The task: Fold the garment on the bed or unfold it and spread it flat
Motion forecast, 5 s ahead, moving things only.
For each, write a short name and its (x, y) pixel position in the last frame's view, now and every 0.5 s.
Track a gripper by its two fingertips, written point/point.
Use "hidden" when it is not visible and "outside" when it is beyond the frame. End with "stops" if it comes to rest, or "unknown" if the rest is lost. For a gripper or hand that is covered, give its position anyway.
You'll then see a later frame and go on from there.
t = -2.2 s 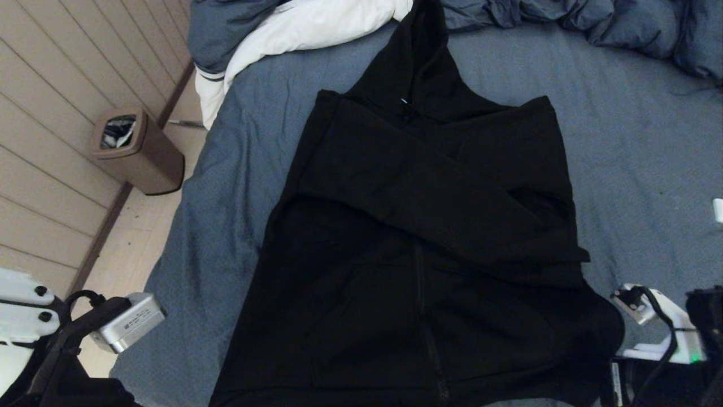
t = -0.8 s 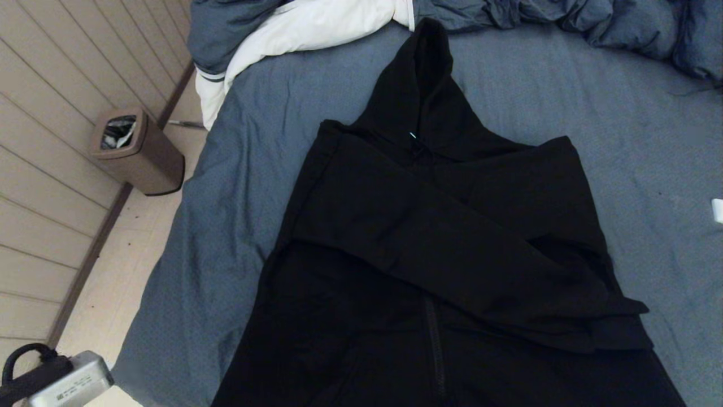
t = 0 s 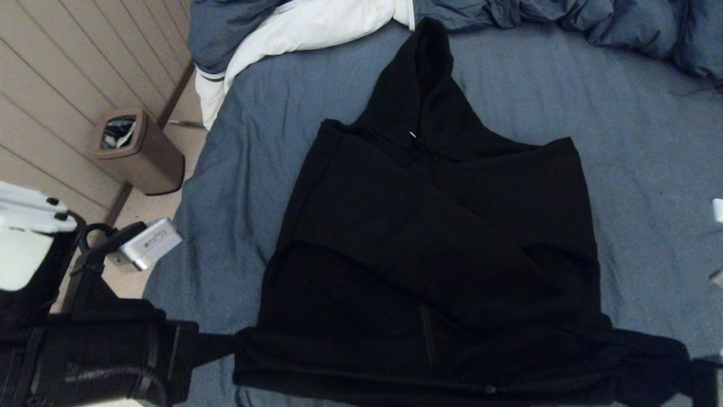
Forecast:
black zip hoodie: (436, 251) (437, 230) (438, 209) (438, 190) (438, 186) stops
robot's left gripper: (240, 341)/(241, 342) (263, 228)/(264, 227) (290, 159)/(291, 158) (299, 137)/(300, 136) (301, 136)/(302, 135) (288, 142)/(314, 130) (267, 130)/(307, 108) (242, 145)/(291, 119) (215, 183)/(269, 160) (212, 184)/(255, 168) (249, 194)/(250, 194)
robot's right gripper: (623, 357)/(627, 357) (590, 259)/(594, 260) (573, 206)/(578, 207) (559, 178)/(563, 179) (548, 166)/(552, 167) (530, 165)/(559, 171) (544, 138)/(584, 147) (595, 144)/(597, 144) (615, 178)/(617, 179) (627, 192)/(629, 193) (621, 214)/(624, 214)

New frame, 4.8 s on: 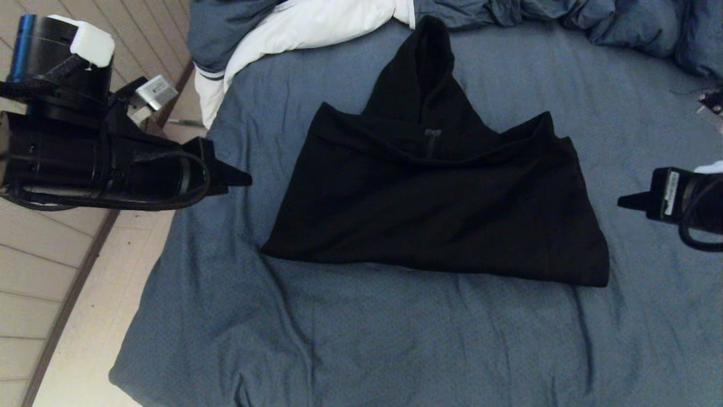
robot's left gripper: (227, 191)/(251, 182) (264, 193)/(268, 192) (268, 183)/(301, 173) (281, 189)/(322, 180) (289, 190)/(331, 183) (293, 195)/(336, 188) (296, 197)/(339, 190) (298, 197)/(341, 190) (308, 204)/(356, 198) (321, 210)/(359, 205) (330, 206)/(334, 206)
robot's right gripper: (624, 202)/(627, 202) (620, 230)/(623, 230) (602, 226)/(644, 235) (584, 226)/(640, 239) (565, 238)/(623, 252) (551, 242)/(608, 256) (534, 238)/(587, 252) (525, 235)/(557, 243) (547, 243)/(552, 244) (552, 246)/(556, 247) (553, 247)/(557, 248)

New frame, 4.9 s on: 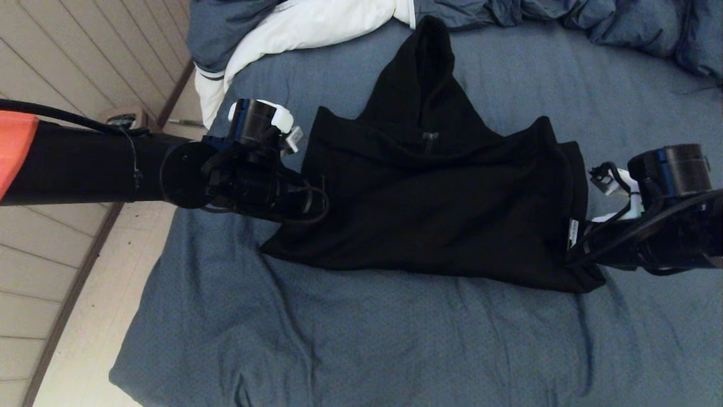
black zip hoodie: (436, 190) (431, 201) (426, 229) (421, 259) (415, 273) stops
robot's left gripper: (329, 207)/(336, 206) (318, 208)/(322, 208) (297, 238)/(302, 238) (273, 276)/(278, 276) (264, 274)/(289, 275) (236, 250)/(281, 249) (210, 184)/(248, 177) (201, 168)/(203, 168) (191, 185)/(192, 184) (194, 191)/(195, 191) (199, 194)/(200, 194)
robot's right gripper: (552, 246)/(556, 247) (559, 254)/(563, 255) (577, 281)/(582, 282) (591, 322)/(596, 323) (582, 329)/(613, 334) (579, 306)/(629, 313) (590, 252)/(636, 261) (581, 199)/(583, 199) (522, 147)/(526, 148) (444, 120)/(472, 127) (420, 123)/(460, 127)

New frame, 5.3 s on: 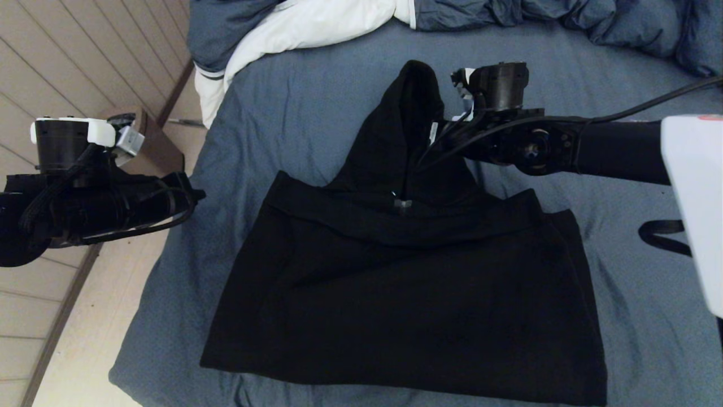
robot's left gripper: (204, 198)/(205, 197) (212, 203)/(212, 203) (222, 211)/(223, 211) (229, 215)/(230, 214) (232, 217)/(233, 217) (238, 222)/(239, 221) (240, 225)/(241, 225) (242, 226)/(243, 226) (240, 207)/(241, 206) (221, 177)/(222, 176) (242, 128)/(243, 128)
robot's right gripper: (422, 129)/(458, 133) (439, 135)/(441, 135) (446, 114)/(448, 114) (453, 123)/(455, 123) (469, 182)/(471, 182) (470, 264)/(472, 263) (453, 303)/(481, 284) (433, 211)/(482, 194) (420, 165)/(459, 158) (445, 152)/(447, 151) (458, 167)/(460, 166)

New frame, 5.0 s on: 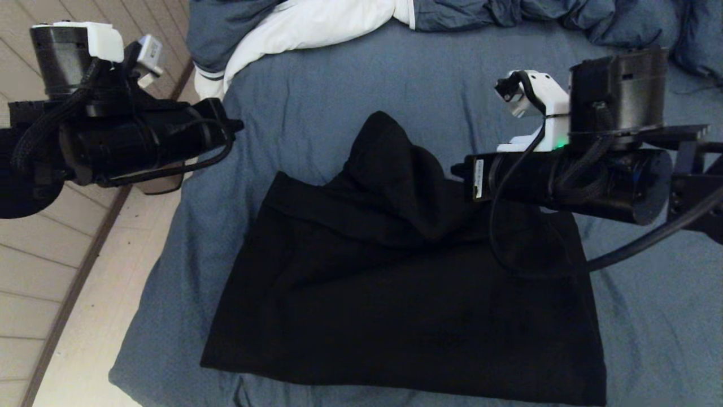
robot's left gripper: (242, 128)/(243, 128) (336, 165)/(338, 165) (341, 184)/(367, 180) (338, 179)/(380, 171) (321, 174)/(367, 165) (330, 177)/(375, 152) (345, 189)/(387, 157) (342, 182)/(382, 152) (342, 165)/(382, 133) (354, 159)/(375, 142) (368, 153)/(371, 151)
robot's right gripper: (458, 167)/(460, 166) (474, 151)/(476, 151) (489, 141)/(490, 141) (486, 145)/(487, 145) (487, 145)/(489, 145) (484, 143)/(485, 143) (480, 148)/(482, 148) (475, 150)/(477, 150) stops

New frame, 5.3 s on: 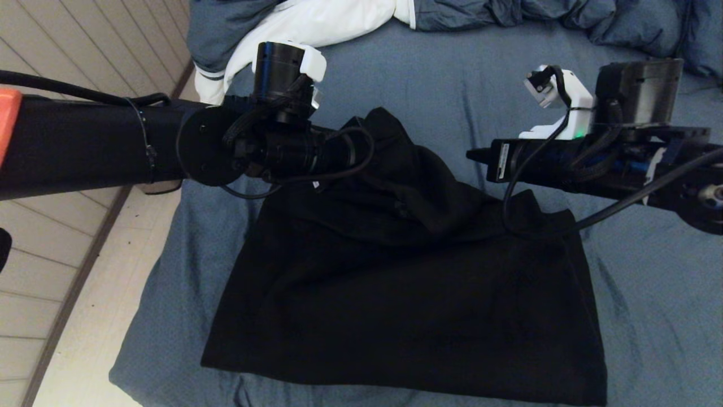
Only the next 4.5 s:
robot's left gripper: (377, 163)/(380, 161) (380, 215)/(384, 213) (383, 290)/(387, 290) (390, 314)/(396, 313) (368, 291)/(414, 290) (315, 223)/(377, 215) (315, 182)/(364, 167) (367, 208)/(368, 208) (383, 244)/(385, 244) (379, 254)/(380, 253)
robot's right gripper: (474, 151)/(475, 151) (475, 149)/(477, 149) (474, 151)/(476, 151) (472, 154)/(474, 154) (472, 155)/(473, 155) (471, 154)/(473, 154) (462, 159)/(463, 159) (432, 173)/(434, 173) (396, 213)/(398, 213) (413, 263)/(415, 262)

